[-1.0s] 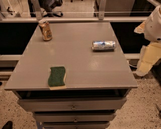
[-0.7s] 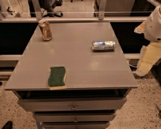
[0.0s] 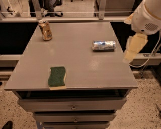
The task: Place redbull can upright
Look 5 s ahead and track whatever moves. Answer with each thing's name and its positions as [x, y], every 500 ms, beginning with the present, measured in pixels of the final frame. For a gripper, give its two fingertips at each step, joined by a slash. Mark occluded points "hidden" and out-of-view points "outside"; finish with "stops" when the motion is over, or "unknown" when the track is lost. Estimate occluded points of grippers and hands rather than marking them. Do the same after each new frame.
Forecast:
silver and blue Red Bull can: [104, 46] [104, 46] [104, 46] [104, 46] [104, 46] [105, 44] [106, 42] [104, 33] [98, 27] [95, 27] [93, 31]
robot gripper: [126, 62]/[125, 22] [116, 58]/[115, 24] [105, 55]/[105, 26] [97, 53]/[98, 29] [95, 54]/[96, 34] [95, 50]/[96, 35] [96, 45]/[97, 37] [94, 34]/[95, 26] [90, 26]/[92, 18] [89, 23]/[91, 16] [89, 26]/[91, 19]

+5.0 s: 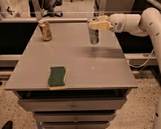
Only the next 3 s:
silver and blue Red Bull can: [93, 31] [93, 34] [93, 36] [93, 37] [91, 40] stops
robot gripper: [89, 26]/[91, 19] [90, 29]/[92, 23] [91, 30]/[92, 24] [91, 33]/[92, 25] [92, 37]/[91, 26] [102, 42]/[101, 24] [117, 41]/[117, 21]

